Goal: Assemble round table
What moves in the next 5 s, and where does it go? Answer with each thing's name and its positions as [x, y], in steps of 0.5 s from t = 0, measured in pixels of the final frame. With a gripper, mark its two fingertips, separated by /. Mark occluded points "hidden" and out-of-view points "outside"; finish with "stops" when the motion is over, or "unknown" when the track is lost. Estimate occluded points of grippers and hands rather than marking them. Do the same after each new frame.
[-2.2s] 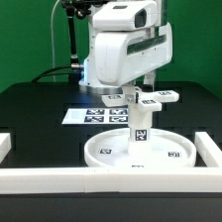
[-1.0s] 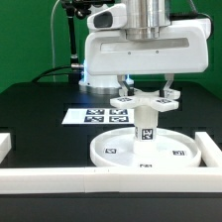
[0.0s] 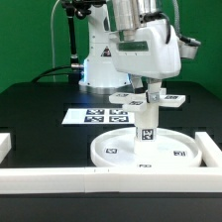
gripper: [142, 98]/[152, 102] [148, 98]/[146, 103] [150, 95]/[146, 103] [150, 85]/[154, 90] [142, 85]/[169, 88] [138, 86]/[174, 86] [138, 87]/[176, 83] [138, 90]/[170, 83] [141, 95]/[156, 87] [145, 100]/[145, 91] [145, 103]/[148, 94]

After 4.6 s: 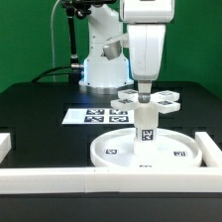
gripper: [144, 101]/[144, 92] [145, 103]/[149, 94] [145, 106]/[149, 96] [144, 104]/[147, 98] [136, 104]/[148, 98] [132, 102]/[154, 99] [131, 101]/[156, 100] [134, 100]/[159, 101] [137, 100]/[156, 102] [140, 99]/[153, 103] [148, 100]/[146, 104]

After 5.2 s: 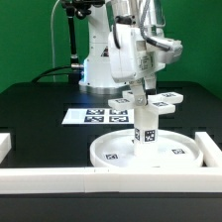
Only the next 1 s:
gripper: [150, 100]/[144, 104] [153, 96]/[143, 102] [156, 81]/[148, 85]

